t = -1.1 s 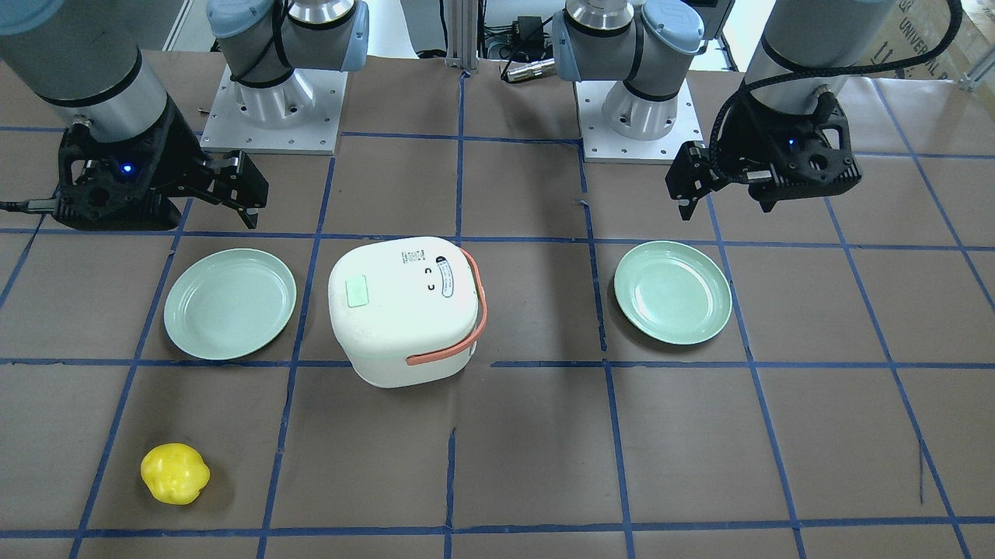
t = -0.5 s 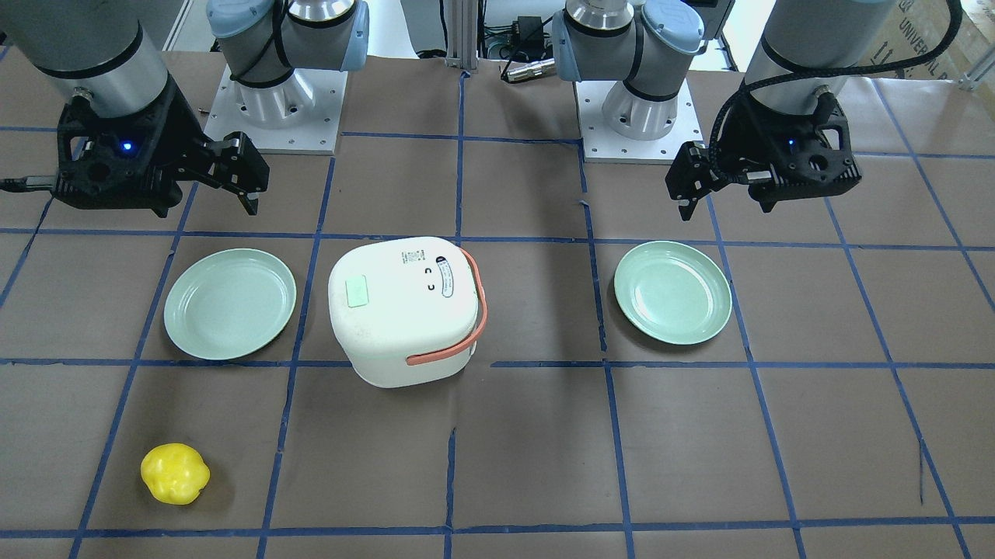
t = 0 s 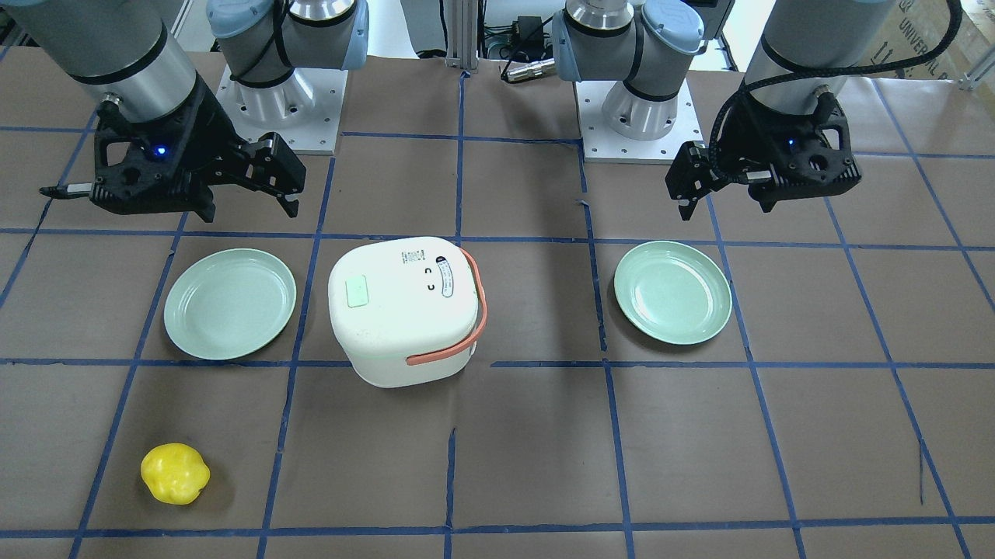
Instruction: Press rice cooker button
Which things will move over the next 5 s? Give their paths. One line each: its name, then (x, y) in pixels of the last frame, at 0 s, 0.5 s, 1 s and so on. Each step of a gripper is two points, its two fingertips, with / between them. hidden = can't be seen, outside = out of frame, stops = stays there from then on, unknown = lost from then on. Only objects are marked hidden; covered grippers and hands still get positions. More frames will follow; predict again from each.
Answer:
robot's right gripper: (293, 212)/(215, 216) (345, 253)/(290, 259) (345, 284)/(342, 284) (348, 289)/(346, 289) (349, 289)/(348, 289) (350, 294)/(348, 294) (351, 297)/(349, 297) (351, 298)/(349, 298) (351, 298)/(349, 299) (352, 298)/(350, 298) (347, 289)/(341, 290)

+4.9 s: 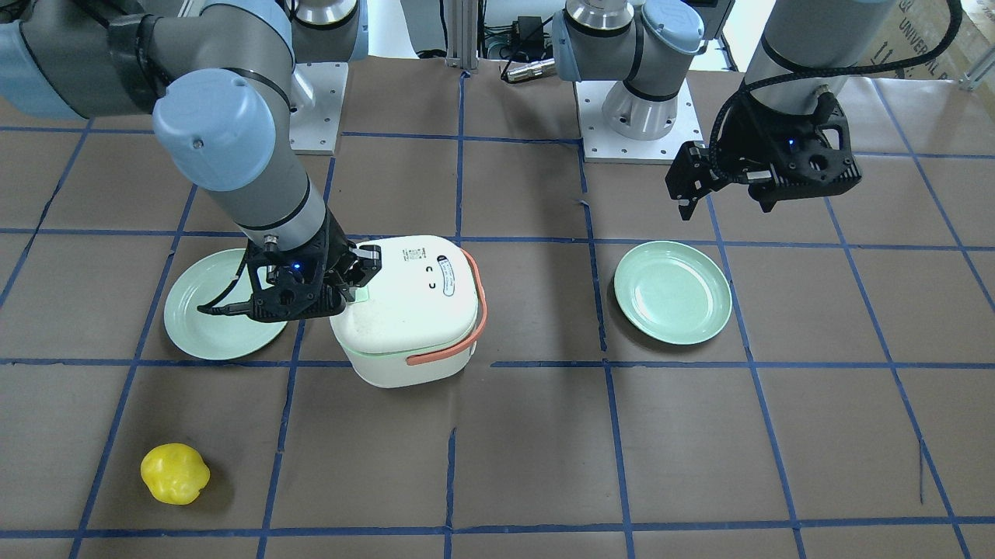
robot's right gripper: (350, 295)/(346, 295) (321, 257)/(274, 260) (258, 238)/(169, 242) (267, 209)/(185, 213) (270, 207)/(189, 210) (271, 202)/(190, 206) (272, 206)/(191, 210) (271, 205)/(190, 209) (271, 208)/(190, 211) stops

